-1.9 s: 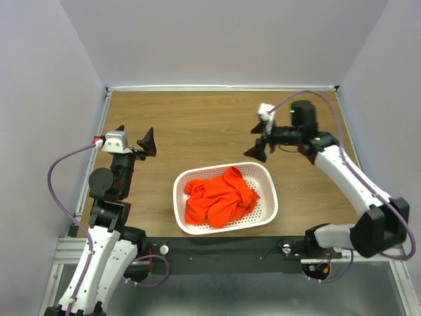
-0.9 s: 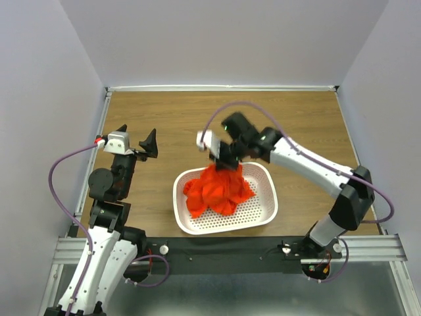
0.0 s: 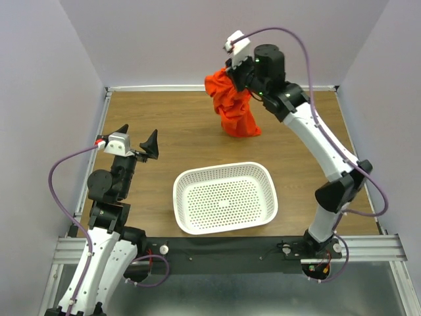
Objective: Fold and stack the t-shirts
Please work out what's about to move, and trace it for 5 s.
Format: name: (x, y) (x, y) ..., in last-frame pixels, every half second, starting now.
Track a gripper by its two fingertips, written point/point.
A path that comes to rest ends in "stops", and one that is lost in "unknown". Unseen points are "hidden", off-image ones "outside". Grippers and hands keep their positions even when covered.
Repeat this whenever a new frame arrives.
orange t-shirt: (232, 103) (221, 133) (220, 137) stops
white perforated basket: (226, 198) (226, 198) (226, 198) (233, 182) (303, 124) (313, 117) (316, 116) (328, 117) (334, 117) stops
robot's left gripper: (129, 124)/(156, 129) (131, 124)/(157, 129) (131, 123)/(157, 130) (130, 124)/(156, 130) (129, 124)/(156, 131) (130, 124)/(157, 132) (130, 124)/(157, 132) (131, 124)/(158, 132) (131, 124)/(158, 132) (141, 122)/(166, 131) (196, 134)/(210, 136)
robot's right gripper: (225, 73)/(227, 71) (222, 146)/(227, 124) (226, 176)/(220, 162) (224, 171)/(224, 171) (328, 110)/(328, 110) (325, 102)/(344, 101) (279, 114)/(296, 109) (276, 115)/(296, 114) (284, 119)/(304, 118) (267, 131)/(282, 122) (249, 148)/(256, 135)

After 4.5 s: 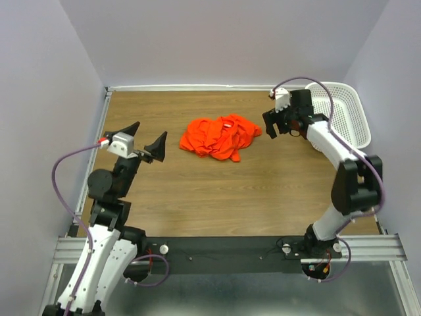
orange t-shirt: (220, 137) (220, 137) (220, 137) (219, 138) (218, 139) (211, 109) (230, 115) (239, 120) (222, 161) (209, 177) (207, 178)
robot's left gripper: (141, 122)/(166, 131) (196, 134)/(210, 136) (211, 138)/(213, 138) (207, 120)/(207, 120) (206, 124)/(206, 124) (173, 105)/(173, 105) (156, 100)/(156, 100) (195, 124)/(195, 124) (165, 148)/(165, 148) (134, 165)/(143, 153) (157, 125)/(174, 121)
robot's right gripper: (266, 131)/(282, 122) (249, 148)/(256, 135) (248, 149)/(255, 138) (244, 149)/(252, 143) (222, 145)/(230, 140) (247, 85)/(247, 85) (299, 23)/(299, 23) (323, 10)/(323, 10) (187, 90)/(189, 88) (202, 112)/(216, 97) (258, 145)/(271, 135)

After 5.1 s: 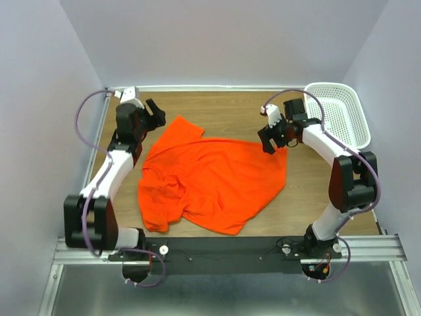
orange t-shirt: (207, 178) (207, 178) (207, 178) (207, 178) (207, 176) (212, 166) (222, 145) stops
robot's left gripper: (149, 116)/(165, 111) (167, 120)/(179, 120) (169, 122)/(180, 122) (177, 123)/(181, 124) (168, 119)/(179, 120) (180, 120)/(180, 120) (156, 91)/(163, 89) (158, 115)/(172, 111) (191, 189)/(202, 185) (198, 204)/(208, 199) (203, 191)/(203, 191)
robot's right gripper: (264, 150)/(277, 138) (270, 157)/(282, 146) (270, 156)/(282, 146) (272, 150)/(276, 146) (272, 142)/(272, 142) (271, 121)/(271, 121) (265, 100)/(279, 93) (268, 160)/(271, 147) (267, 172)/(269, 161) (267, 176)/(269, 165) (273, 180)/(274, 167)

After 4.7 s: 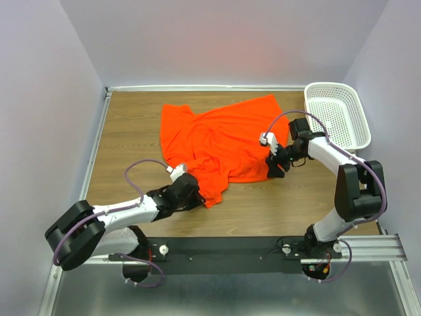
orange t-shirt: (222, 145) (221, 144) (220, 144) (217, 146) (217, 147) (217, 149) (218, 154) (219, 158) (220, 161) (219, 159) (217, 158)
robot's left gripper: (204, 200)/(204, 200) (200, 188)/(200, 188) (196, 189)/(196, 189) (188, 184)/(188, 184) (190, 189)/(190, 189) (190, 189)/(190, 189) (184, 182)/(184, 182) (187, 192)/(187, 192) stops
robot's right gripper: (267, 176)/(270, 165) (274, 182)/(275, 171) (273, 178)/(273, 178) (289, 140)/(289, 140) (264, 196)/(265, 186) (258, 184)/(258, 184) (272, 138)/(272, 138) (275, 193)/(280, 174) (281, 204)/(287, 191) (287, 186)/(287, 186) (286, 187)/(292, 168)

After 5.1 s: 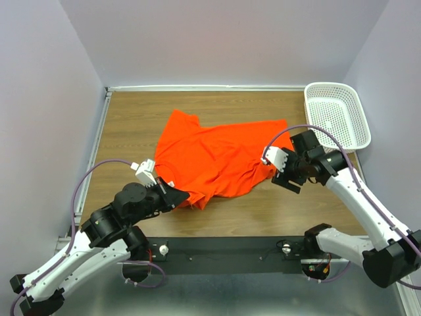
orange t-shirt: (217, 158) (217, 158) (216, 157) (221, 162) (227, 174) stops
robot's left gripper: (189, 194)/(189, 194) (190, 194)/(190, 194) (190, 194)/(190, 194) (193, 201)/(193, 201) (189, 216)/(198, 217) (177, 170)/(196, 167) (162, 107)/(175, 105) (169, 107)/(179, 106) (171, 112)/(179, 112) (178, 113)/(179, 113) (179, 114)/(179, 114)
robot's right gripper: (286, 186)/(292, 168) (269, 181)/(277, 169) (274, 169)/(274, 169) (300, 184)/(300, 184) (308, 199)/(306, 185) (266, 168)/(273, 158) (257, 135)/(265, 128) (265, 130)/(274, 126) (265, 132)/(275, 127) (269, 130)/(279, 127) (280, 124)/(288, 122)

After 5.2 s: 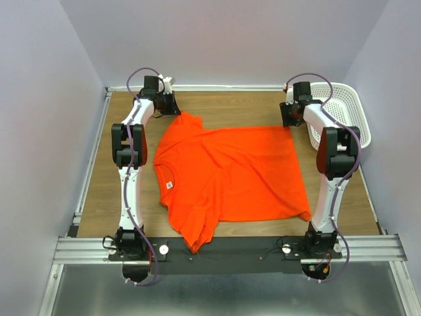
orange t-shirt: (227, 176) (227, 176) (228, 175) (228, 175) (228, 172) (230, 149) (220, 55) (216, 127) (224, 182) (222, 152) (222, 153)
robot's left gripper: (180, 113)/(180, 113) (180, 114)/(180, 114) (180, 114)/(180, 114) (180, 112)/(180, 112) (178, 97)/(178, 97) (170, 76)/(170, 76) (51, 24)/(51, 24) (80, 26)/(80, 26) (168, 95)/(168, 95) (171, 85)/(171, 85) (172, 99)/(172, 99)
robot's right gripper: (284, 126)/(292, 124) (286, 130)/(293, 128) (283, 128)/(285, 128) (284, 130)/(284, 130) (286, 118)/(286, 118) (302, 83)/(302, 83) outside (382, 32)/(382, 32) (286, 120)/(286, 120) (283, 106)/(283, 106) (284, 104)/(284, 104)

